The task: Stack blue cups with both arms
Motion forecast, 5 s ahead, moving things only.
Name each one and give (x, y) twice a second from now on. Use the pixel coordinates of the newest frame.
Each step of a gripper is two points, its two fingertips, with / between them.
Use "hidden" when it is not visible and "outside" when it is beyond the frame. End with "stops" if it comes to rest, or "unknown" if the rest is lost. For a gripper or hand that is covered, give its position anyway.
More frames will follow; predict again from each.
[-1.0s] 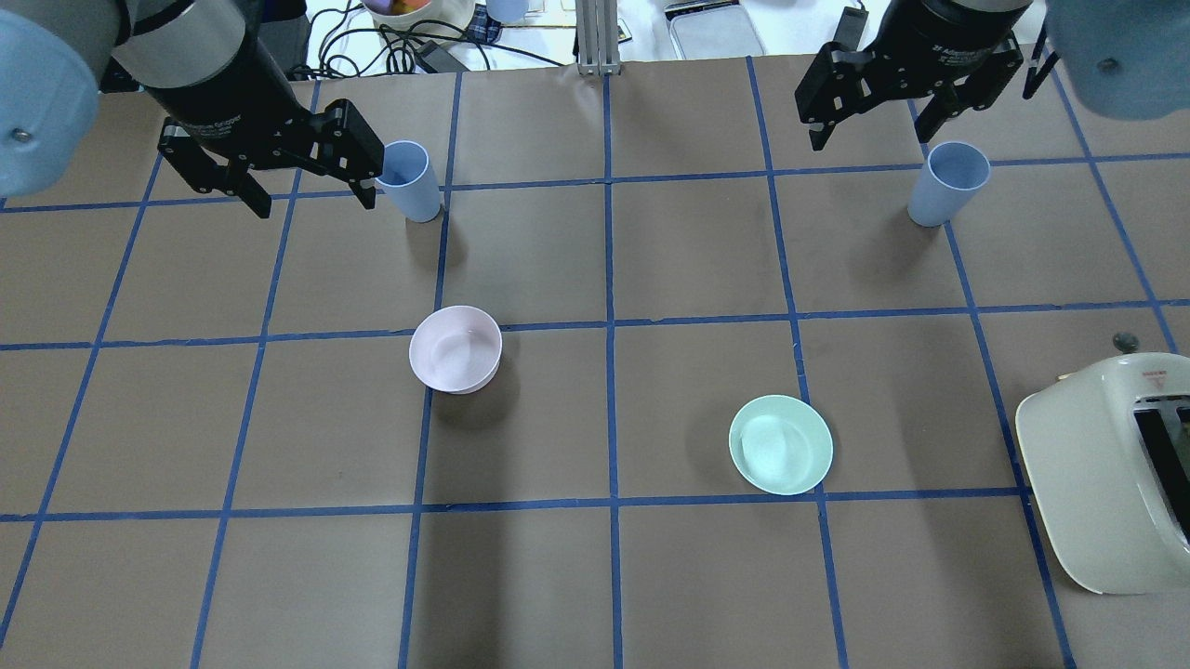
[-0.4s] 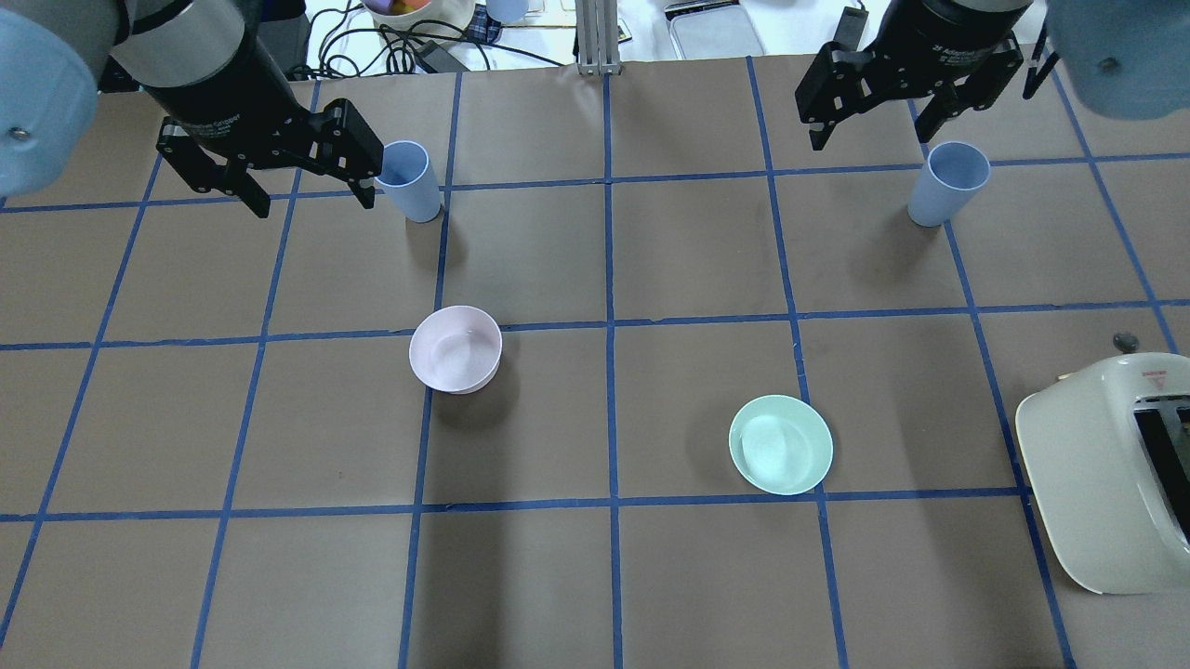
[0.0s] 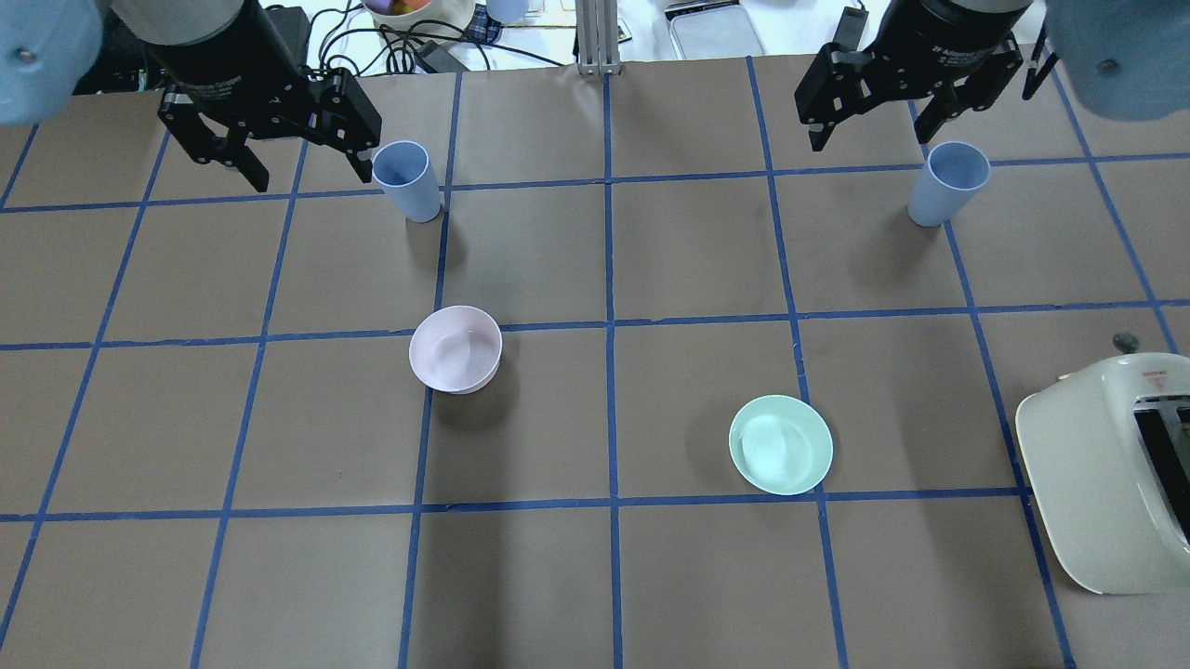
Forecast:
blue cup: (407, 180) (407, 180) (407, 180) (407, 179) (404, 173) (456, 190) (549, 265) (604, 318) (602, 337) (601, 355) (601, 357)
blue cup: (948, 182) (948, 182) (948, 182) (948, 182) (948, 182) (948, 182) (948, 182) (947, 174) (942, 154) (937, 133) (851, 138)
robot's left gripper: (273, 185)/(366, 175) (344, 138)/(418, 134) (384, 147)/(445, 148) (406, 170)/(441, 170) (422, 160)/(425, 161) (481, 154)/(484, 154) (600, 223)/(603, 223) (629, 316)/(632, 316) (624, 336)/(629, 336) (584, 303)/(645, 296) (456, 212)/(538, 204)
robot's right gripper: (817, 142)/(913, 136) (818, 141)/(914, 135) (828, 135)/(925, 131) (893, 128)/(987, 129) (972, 108)/(1056, 109) (979, 130)/(1050, 128) (963, 157)/(1030, 156) (963, 177)/(999, 176) (985, 159)/(988, 159) (977, 126)/(980, 126) (891, 122)/(894, 122)

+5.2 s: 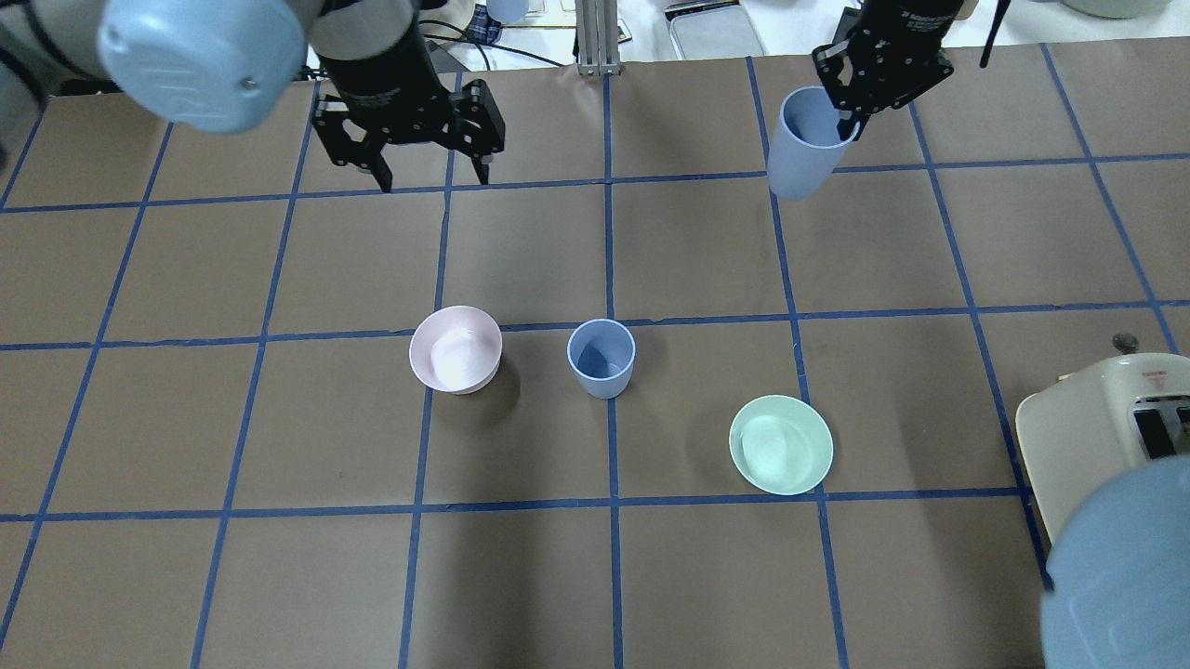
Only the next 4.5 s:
blue cup: (809, 141) (682, 238) (617, 288) (604, 299) (601, 306) (600, 315) (593, 341) stops
robot's left gripper: (387, 184)/(476, 176) (321, 185)/(414, 178) (307, 183)/(400, 176) (298, 184)/(393, 176) (296, 186)/(391, 178) stops
robot's right gripper: (837, 139)/(841, 139) (720, 234)/(724, 234) (650, 291)/(654, 292) (640, 298)/(644, 298) (635, 305)/(639, 306) (636, 313)/(640, 313) (630, 306)/(657, 310) (685, 214)/(738, 219) (818, 129)/(894, 132) (845, 108)/(945, 108)

